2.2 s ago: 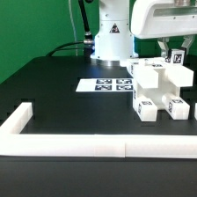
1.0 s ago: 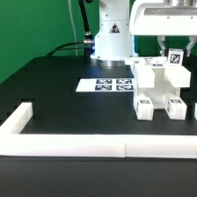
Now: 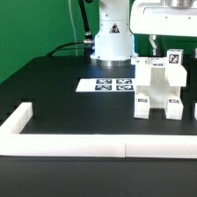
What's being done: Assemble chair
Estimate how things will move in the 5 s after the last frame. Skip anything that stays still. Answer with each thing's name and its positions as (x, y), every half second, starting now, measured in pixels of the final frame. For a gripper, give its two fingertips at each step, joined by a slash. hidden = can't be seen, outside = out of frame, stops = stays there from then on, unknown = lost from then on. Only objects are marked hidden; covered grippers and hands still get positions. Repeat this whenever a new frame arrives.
gripper: (162, 55)/(190, 57) (162, 55)/(193, 56) (163, 57)/(191, 55) (167, 58)/(186, 54) (170, 59)/(181, 54) (171, 58)/(177, 55) (171, 58)/(177, 55) (169, 57)/(179, 56) (168, 57)/(181, 56) (169, 56)/(182, 57) (163, 56)/(189, 57)

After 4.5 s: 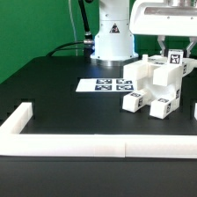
white cube nut with tags: (175, 57) (175, 57) (175, 58) (175, 58) (175, 58) (175, 58) (174, 58) (174, 58) (173, 59) stops
gripper: (169, 56)/(182, 57) (163, 56)/(189, 57) (163, 57)/(190, 55) (165, 58)/(185, 55) (168, 59)/(178, 54) (169, 59)/(173, 54) (169, 58)/(172, 55) (167, 57)/(174, 56) (164, 57)/(176, 56) (160, 56)/(182, 53) (162, 45)/(184, 42)

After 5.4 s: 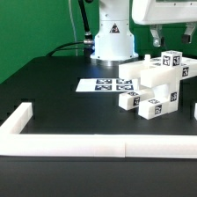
white chair assembly: (156, 84) (156, 84) (156, 84) (156, 84) (156, 84) (156, 84) (156, 84) (156, 84) (158, 86) (161, 87) (167, 91)
white cube nut with tags: (171, 59) (171, 59) (171, 59) (171, 59) (171, 59) (171, 59) (171, 59) (171, 59) (173, 60) (176, 62) (183, 65)
gripper: (162, 45)/(183, 43) (159, 39)/(181, 36) (158, 39)/(179, 37) (150, 45)/(170, 41) (144, 50)/(164, 46) (142, 53)/(162, 50) (142, 60)/(162, 57) (143, 64)/(164, 61) (143, 69)/(165, 66) (143, 69)/(165, 67) (145, 70)/(168, 68)

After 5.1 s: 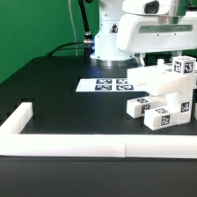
white chair assembly: (168, 92) (174, 97) (177, 99) stops
white cube nut with tags: (184, 65) (192, 69) (195, 71) stops
gripper: (145, 71)/(168, 69) (144, 75)/(168, 73) (148, 73)/(173, 71) (150, 65)/(173, 62) (150, 66)/(175, 63) (153, 72)/(177, 69) (154, 80)/(178, 76) (156, 83)/(180, 80) (153, 86)/(177, 83) (153, 90)/(176, 87) (154, 91)/(175, 89)

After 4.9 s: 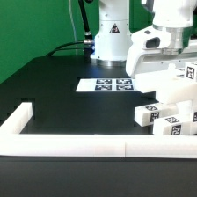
white cube nut with tags: hidden hidden hidden hidden (159, 53) (160, 46) (161, 35) (161, 37) (165, 42) (170, 46) (169, 50)
gripper: (153, 91)/(176, 89) (160, 91)/(170, 89) (156, 88)/(166, 87) (153, 62)/(165, 61) (152, 53)/(164, 51) (151, 45)/(163, 43) (153, 35)/(166, 33) (153, 36)/(166, 34) (156, 42)/(170, 40) (161, 44)/(175, 43) (160, 49)/(173, 47)

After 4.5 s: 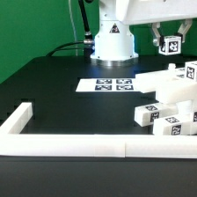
white cube nut with tags: (170, 46) (169, 50) (167, 54) (169, 56) (172, 58) (172, 61) (172, 61) (171, 61) (171, 61) stops
gripper: (161, 44)/(175, 43) (160, 49)/(173, 47) (159, 53)/(172, 51) (161, 55)/(174, 53) (164, 57)/(177, 55) (164, 59)/(177, 58) (164, 60)/(177, 58) (164, 60)/(177, 58) (164, 59)/(178, 58) (164, 58)/(179, 59) (165, 58)/(179, 60)

